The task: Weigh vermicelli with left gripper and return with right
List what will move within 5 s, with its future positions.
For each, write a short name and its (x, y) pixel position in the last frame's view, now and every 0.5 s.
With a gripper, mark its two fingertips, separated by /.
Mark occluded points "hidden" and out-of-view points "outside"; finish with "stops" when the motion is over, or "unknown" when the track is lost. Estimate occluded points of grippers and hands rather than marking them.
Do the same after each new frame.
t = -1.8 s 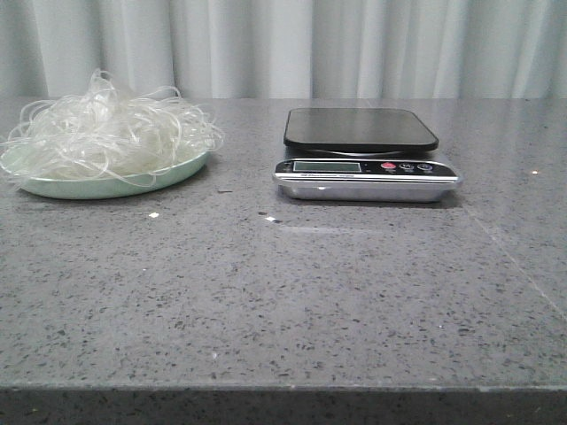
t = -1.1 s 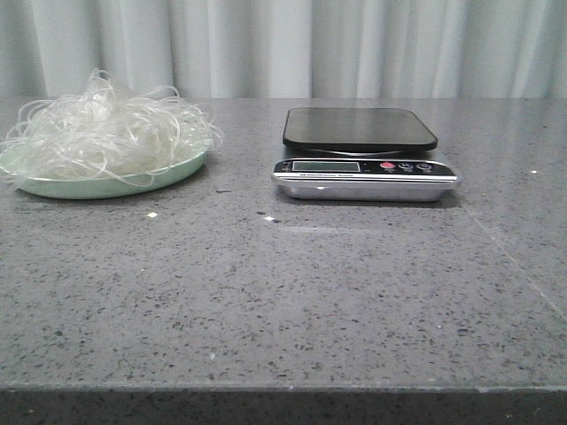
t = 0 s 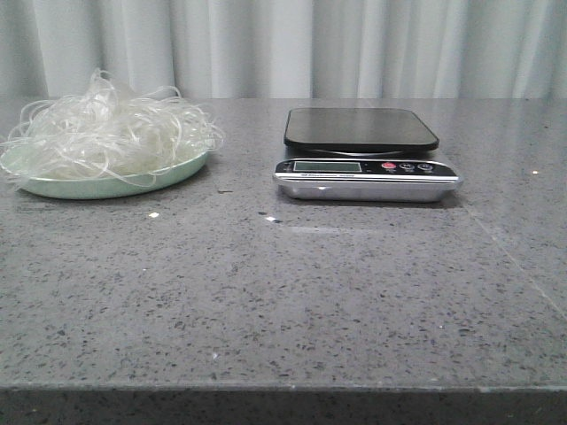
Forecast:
white vermicelli bundle: (110, 137) (110, 137) (110, 137) (110, 139) (141, 136) (222, 122) (303, 108) (353, 98) stops
left gripper: outside outside outside (66, 111)/(157, 122) (95, 127)/(185, 153) (182, 107)/(257, 127) (268, 86)/(329, 100) (322, 73)/(374, 84) outside outside outside

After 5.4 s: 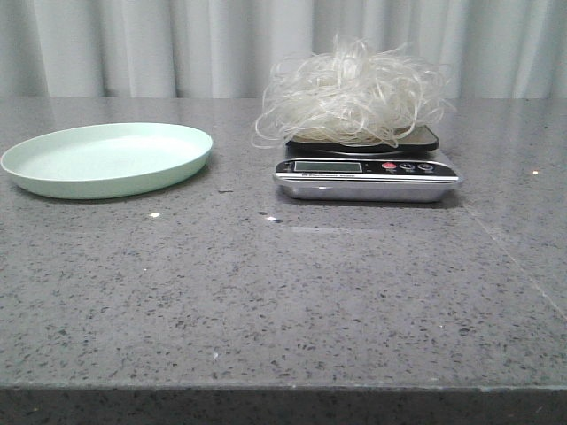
white vermicelli bundle: (353, 97) (353, 97) (353, 97) (353, 97) (353, 94) (352, 83) (351, 71) (203, 44) (126, 103) (132, 133) (132, 133)
right gripper: outside outside outside outside outside outside (334, 46)/(370, 34) (106, 17)/(142, 13) (93, 76)/(152, 68) outside outside

